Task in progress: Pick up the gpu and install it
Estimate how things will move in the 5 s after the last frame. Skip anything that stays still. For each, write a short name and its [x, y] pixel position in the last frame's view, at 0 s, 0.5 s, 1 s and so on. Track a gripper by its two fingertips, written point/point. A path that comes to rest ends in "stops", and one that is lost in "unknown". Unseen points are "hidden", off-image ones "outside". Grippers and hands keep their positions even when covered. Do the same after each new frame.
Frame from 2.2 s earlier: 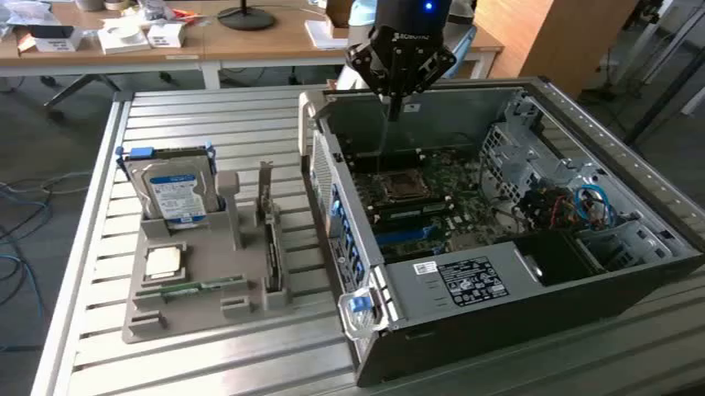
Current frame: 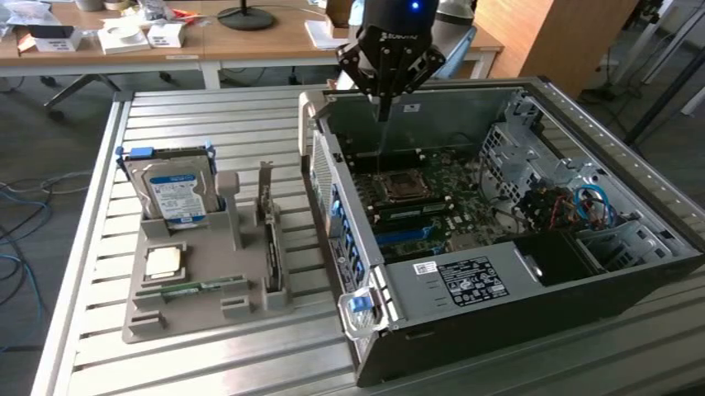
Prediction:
gripper: [380, 116]/[380, 116] [373, 116]/[373, 116] [367, 116]/[366, 116] [361, 117]/[360, 117] [354, 117]/[354, 117] [347, 117]/[347, 117] [338, 118]/[338, 118] [330, 119]/[330, 119] [322, 120]/[321, 120] [313, 120]/[313, 120] [304, 121]/[303, 121]

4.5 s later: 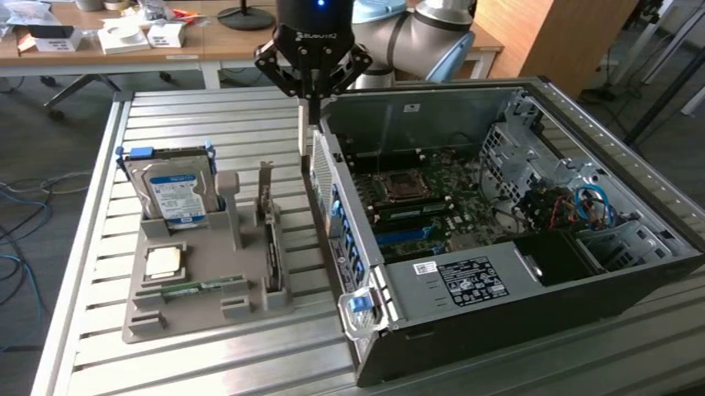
gripper: [313, 120]/[313, 120] [304, 121]/[303, 121] [294, 121]/[294, 121] [284, 122]/[283, 122] [275, 123]/[274, 123] [274, 123]/[274, 123] [273, 123]/[273, 123] [272, 123]/[272, 123] stops

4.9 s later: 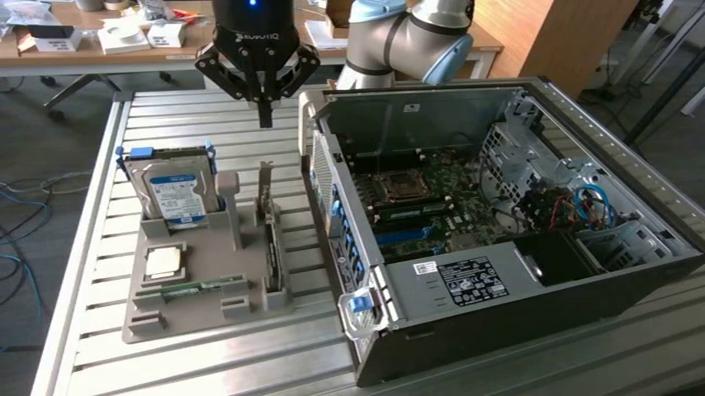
gripper: [267, 124]/[266, 124] [267, 125]/[266, 125] [267, 126]/[266, 126] [267, 126]/[266, 126] [267, 127]/[266, 127] [267, 128]/[266, 128] [267, 129]/[266, 129] [267, 132]/[266, 132] [267, 136]/[266, 136] [266, 140]/[265, 140] [265, 143]/[264, 143]

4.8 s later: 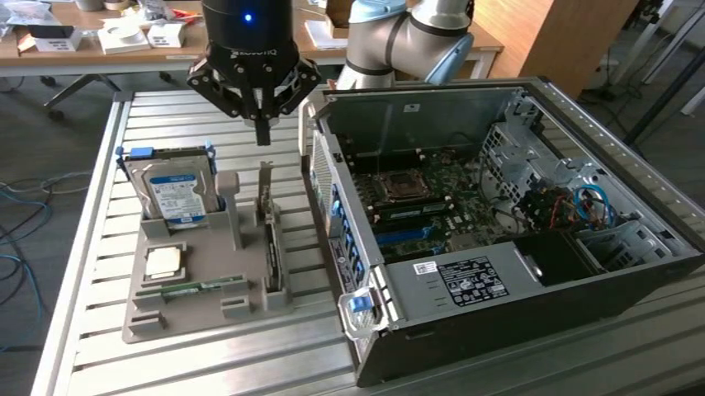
gripper: [265, 142]/[264, 142] [264, 146]/[263, 146] [263, 150]/[263, 150] [263, 152]/[262, 152] [262, 153]/[262, 153] [262, 156]/[262, 156] [262, 158]/[262, 158] [262, 158]/[262, 158] [262, 158]/[261, 158] [268, 157]/[255, 158] [276, 156]/[247, 158]

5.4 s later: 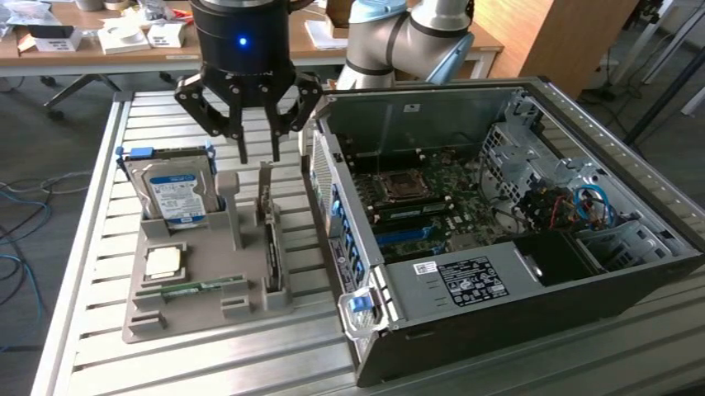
gripper: [276, 158]/[248, 160] [276, 163]/[248, 165] [277, 169]/[249, 171] [277, 174]/[250, 176] [278, 179]/[251, 182] [278, 184]/[252, 187] [279, 189]/[253, 192] [279, 194]/[253, 197] [279, 199]/[254, 201] stops

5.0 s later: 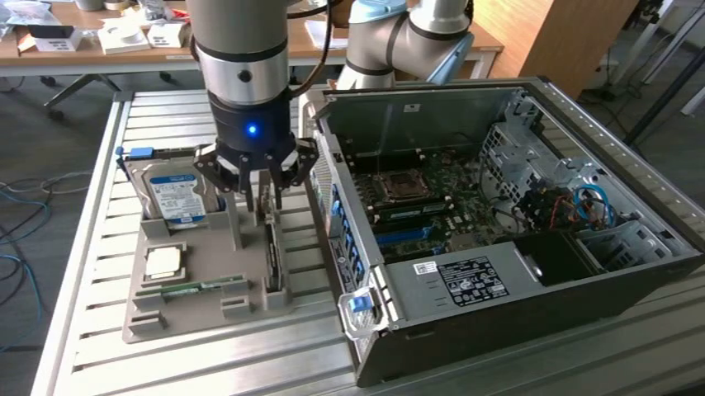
gripper: [280, 204]/[255, 206] [280, 207]/[255, 209] [281, 211]/[256, 214] [282, 213]/[256, 216] [283, 215]/[258, 217] [286, 217]/[261, 220] [286, 220]/[261, 223] [287, 221]/[262, 224] [287, 222]/[262, 225] [288, 225]/[263, 228] [288, 229]/[264, 232]

